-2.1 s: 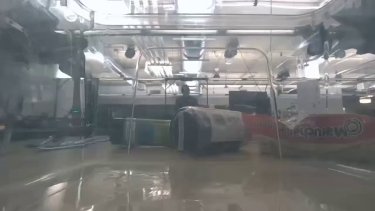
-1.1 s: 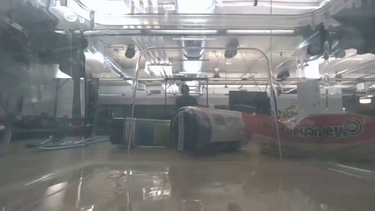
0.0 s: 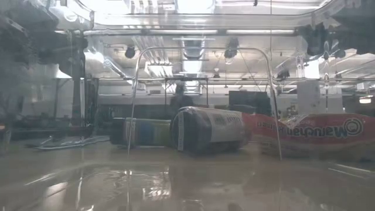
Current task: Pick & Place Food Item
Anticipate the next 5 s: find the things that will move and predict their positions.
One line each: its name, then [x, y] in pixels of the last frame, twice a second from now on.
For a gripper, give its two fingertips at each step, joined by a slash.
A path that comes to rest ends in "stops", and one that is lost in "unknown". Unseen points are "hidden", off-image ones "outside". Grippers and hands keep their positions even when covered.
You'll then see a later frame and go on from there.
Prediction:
right gripper: [295, 29]/[321, 25] [295, 29]/[321, 25] [294, 34]/[319, 30] [292, 51]/[306, 52] [286, 58]/[298, 58] [281, 66]/[291, 67] [278, 84]/[290, 84] [275, 101]/[289, 101] [272, 115]/[288, 115] [267, 128]/[290, 128] [267, 133]/[291, 133]

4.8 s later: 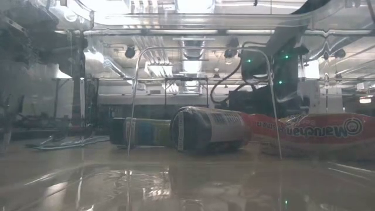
white and light blue ramen packet: hidden hidden hidden hidden [282, 102] [279, 62] [269, 20] [260, 2] hidden [287, 7] [286, 36]
right gripper: [266, 132]/[291, 132] [268, 132]/[291, 132] [270, 123]/[290, 123] [273, 114]/[290, 114] [275, 99]/[290, 99] [273, 58]/[289, 58] [261, 15]/[281, 15] outside outside outside outside

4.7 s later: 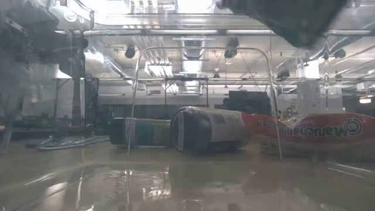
white and light blue ramen packet: [287, 7] [284, 61] [287, 111] [296, 147] stops
clear plastic bin: [199, 108] [209, 110] [216, 110] stops
right gripper: outside outside [257, 38]/[324, 33] [257, 22]/[324, 13] [268, 53]/[311, 49] [279, 85]/[298, 84] [283, 107]/[306, 107] [285, 122]/[320, 122] [288, 132]/[322, 132] [292, 130]/[319, 130] [293, 120]/[317, 120]

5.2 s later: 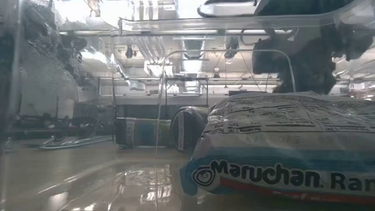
red ramen packet: hidden [279, 61] [270, 0] hidden hidden [287, 8] [274, 7] [230, 54] [165, 117] stops
right gripper: [293, 116]/[316, 116] [283, 70]/[305, 70] outside outside [252, 16]/[325, 5] [250, 17]/[313, 8] outside [255, 6]/[287, 0] [244, 19]/[316, 0] [263, 15]/[304, 8] [280, 33]/[300, 33]

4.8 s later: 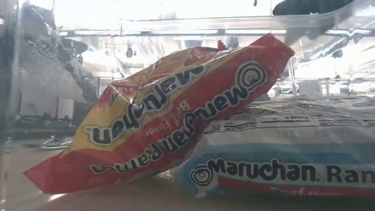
dark blue soy sauce ramen packet: hidden hidden hidden hidden hidden hidden [307, 98] [289, 77] hidden hidden hidden
right gripper: [274, 13]/[296, 13] [288, 64]/[307, 64] [301, 108]/[320, 108] [313, 123]/[340, 123] [319, 125]/[339, 125] [319, 123]/[337, 123] [299, 87]/[313, 87] [270, 39]/[295, 23] [275, 14]/[293, 17] [272, 10]/[288, 21] [265, 29]/[285, 37]

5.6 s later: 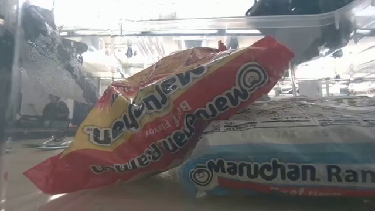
dark blue soy sauce ramen packet: hidden hidden hidden hidden [265, 88] [272, 55] [285, 0] [295, 0] [297, 18] [300, 40] [301, 53]
right gripper: [264, 62]/[287, 67] [255, 93]/[281, 95] [254, 117]/[278, 118] [257, 121]/[277, 121] [259, 88]/[277, 88] outside outside outside outside outside [287, 6]/[336, 8]

